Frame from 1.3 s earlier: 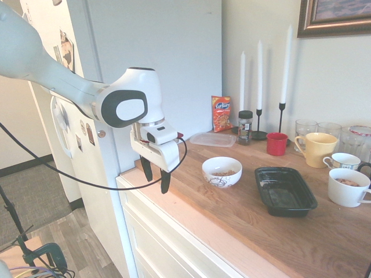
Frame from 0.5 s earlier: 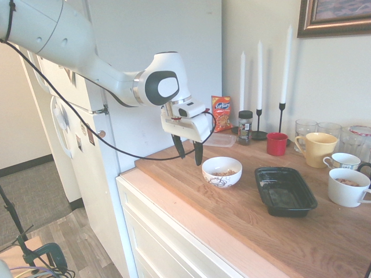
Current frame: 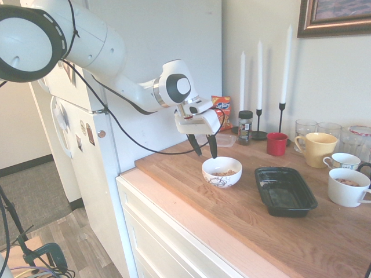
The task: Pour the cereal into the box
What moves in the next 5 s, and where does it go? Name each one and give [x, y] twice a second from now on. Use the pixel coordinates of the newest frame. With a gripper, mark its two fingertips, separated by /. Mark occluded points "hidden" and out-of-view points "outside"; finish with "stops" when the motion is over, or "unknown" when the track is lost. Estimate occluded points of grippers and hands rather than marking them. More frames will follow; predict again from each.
white patterned bowl: [222, 172] [222, 172] [222, 172] [223, 173] [226, 174] [229, 175] [236, 169] [249, 156] [265, 152] [270, 159] [270, 159]
ring-shaped cereal: [223, 175] [223, 175] [223, 175] [224, 175] [226, 176] [229, 176] [235, 172] [247, 160] [263, 157] [270, 165] [271, 171]
gripper: [216, 155]/[202, 153] [227, 166]/[213, 166] [230, 170]/[216, 171] [225, 172]/[216, 173] [221, 175]/[218, 175] [223, 175]/[220, 175] [228, 164]/[226, 164] [242, 147]/[240, 146] [258, 143]/[255, 140] [265, 151]/[263, 148] [265, 144]/[263, 141]

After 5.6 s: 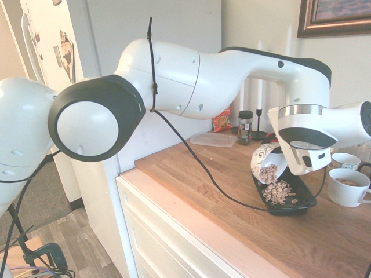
white patterned bowl: [269, 163] [269, 158] [269, 154] [269, 153] [271, 153] [256, 147] [237, 145] [218, 148] [206, 153] [205, 159] [205, 160]
gripper: [267, 148]/[265, 145] [267, 143]/[266, 139] [268, 141]/[267, 137] [269, 138]/[268, 134] [270, 138]/[269, 134] [250, 137]/[247, 134] [227, 138]/[224, 137] [211, 143]/[209, 143] [202, 152]/[200, 153] [201, 159]/[200, 159] [202, 160]/[200, 160]

